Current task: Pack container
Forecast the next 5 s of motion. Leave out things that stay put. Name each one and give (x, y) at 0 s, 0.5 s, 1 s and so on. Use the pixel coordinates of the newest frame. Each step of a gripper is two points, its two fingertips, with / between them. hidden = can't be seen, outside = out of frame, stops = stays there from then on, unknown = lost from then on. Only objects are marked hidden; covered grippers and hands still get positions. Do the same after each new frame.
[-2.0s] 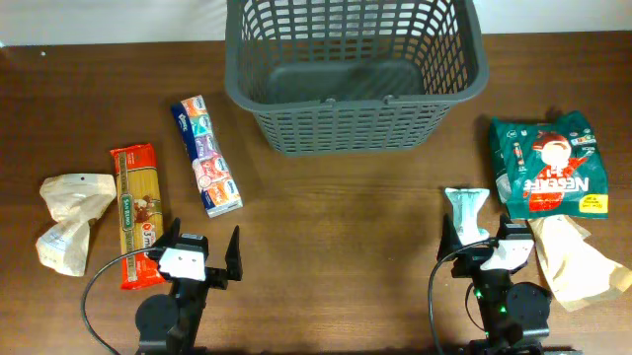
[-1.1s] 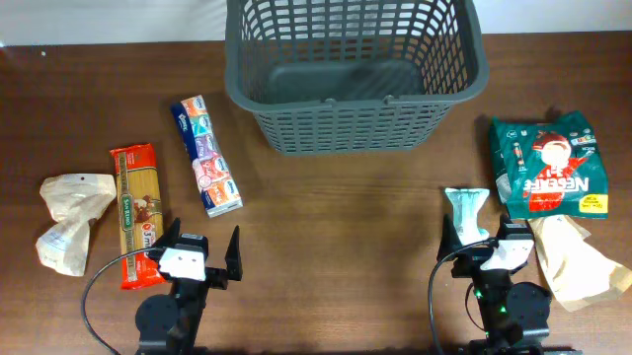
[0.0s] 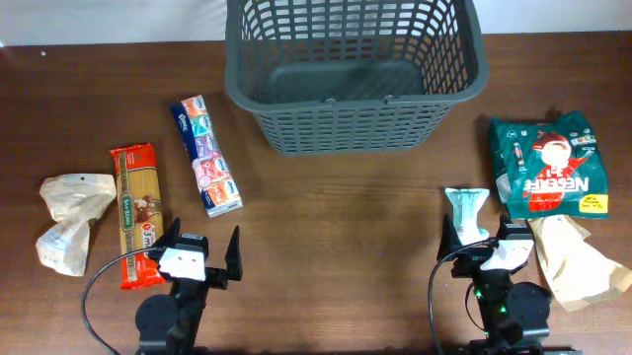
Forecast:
green Nescafe coffee bag: (549, 166) (549, 166) (549, 166) (549, 166) (549, 166) (549, 166) (549, 166) (545, 164) (542, 161) stops
robot's left gripper: (183, 221)/(235, 227) (183, 221)/(235, 227) (189, 225)/(240, 233) (177, 211)/(229, 215) (146, 138)/(198, 135) (153, 140)/(201, 136) (155, 143)/(203, 139) (159, 152)/(206, 147) stops
robot's right gripper: (447, 215)/(498, 215) (448, 215)/(498, 215) (443, 217)/(493, 215) (450, 228)/(505, 221) (459, 185)/(518, 180) (520, 168)/(573, 186) (525, 162)/(576, 171) (505, 165)/(552, 170) (514, 158)/(543, 163) (526, 158)/(528, 158) (526, 160)/(527, 160)

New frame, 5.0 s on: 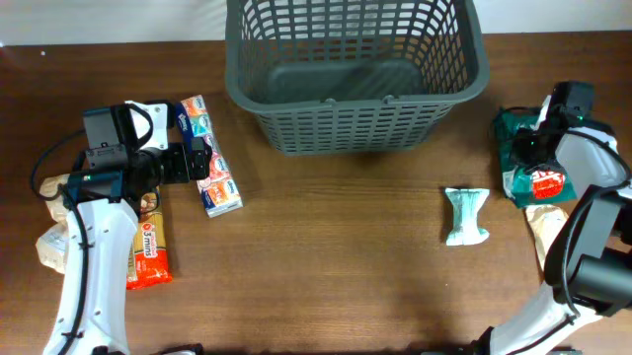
green Nescafe coffee bag: (539, 159) (544, 152) (575, 104) (571, 52) (434, 35) (370, 37) (363, 43) (369, 74) (371, 89) stops
robot's right gripper: (526, 160)/(527, 160) (537, 144)/(538, 144) (575, 92)/(575, 92) (580, 18)/(581, 18) outside (375, 27)/(375, 27) (373, 37)/(374, 37) (371, 57)/(387, 50) outside (554, 4)/(613, 4) (583, 153)/(630, 165)

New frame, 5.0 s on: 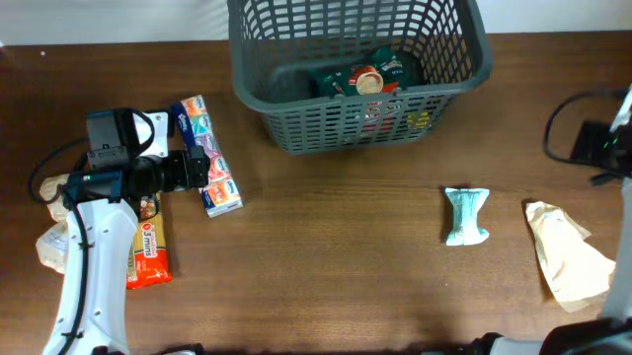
beige paper pouch: (576, 259) (576, 259) (576, 259) (573, 256) (569, 224) (589, 100) (450, 36) (400, 28) (383, 49) (364, 62) (358, 56)
robot's right gripper: (583, 153)/(630, 165) (559, 214)/(608, 221) (540, 238)/(585, 238) (556, 245)/(564, 245) (557, 206)/(557, 206) (568, 71)/(568, 71) outside (387, 9)/(387, 9) (372, 33)/(396, 14) (421, 4)/outside (530, 54)/(589, 44)

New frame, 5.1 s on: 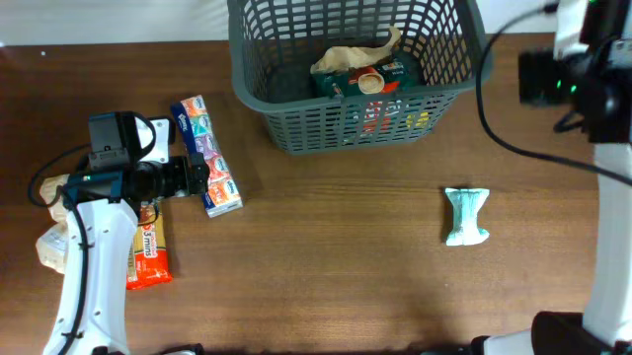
small mint green packet: (466, 216) (466, 216) (467, 216) (470, 216) (488, 178) (493, 86) (459, 13) (406, 21) (410, 40) (415, 49) (419, 58)
robot's right gripper: (528, 76)/(583, 69) (478, 198)/(523, 200) (455, 212)/(496, 217) (467, 221)/(470, 222) (474, 198)/(477, 199) (536, 63)/(539, 63) outside (397, 20)/(399, 19) (406, 37)/(408, 36) (397, 15)/outside outside

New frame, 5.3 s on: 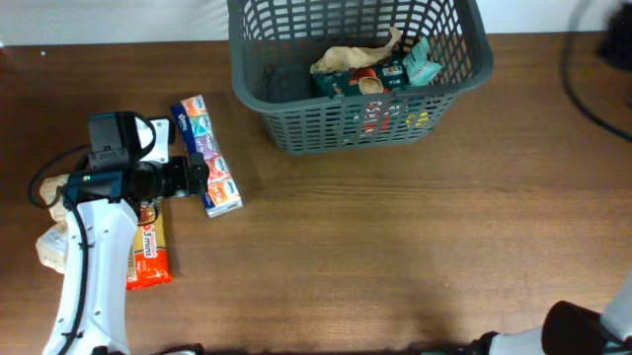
multicoloured tissue multipack: (206, 156) (206, 156) (206, 156) (206, 156) (206, 156) (200, 141) (186, 104) (181, 43) (269, 20) (325, 40) (331, 78)
robot's left gripper: (159, 177)/(207, 171) (159, 177)/(207, 171) (119, 196)/(169, 180) (107, 171)/(155, 154) (186, 141)/(226, 129) (207, 151)/(220, 146) (199, 132)/(203, 131) (171, 12)/(177, 13) outside (331, 20)/(334, 26) (312, 38)/(330, 69)
robot's right gripper: (619, 27)/outside (622, 129)/outside (576, 174)/(621, 210) stops

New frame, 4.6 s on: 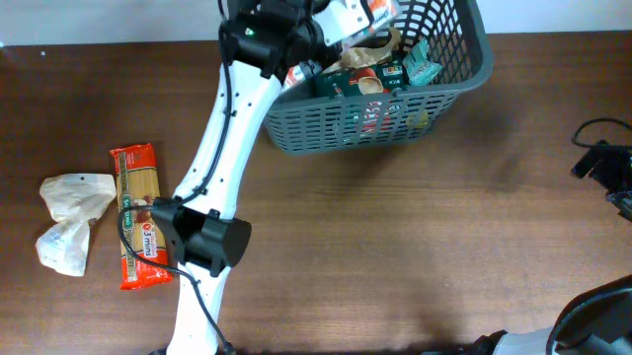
multicoloured tissue multipack: (334, 45) (330, 87) (332, 89) stops
red spaghetti packet: (141, 216) (141, 216) (141, 216) (141, 216) (141, 216) (141, 216) (141, 216) (140, 212) (169, 167) (242, 65) (314, 12)
robot's left gripper: (331, 34)/(333, 39) (303, 35)/(326, 70) outside/(271, 34) (111, 151)/(159, 146) (123, 217)/(164, 204) (111, 234)/(151, 218) (126, 229)/(162, 215) (135, 229)/(161, 219) (146, 200)/(149, 198) (202, 48)/(205, 50) outside/(310, 1)

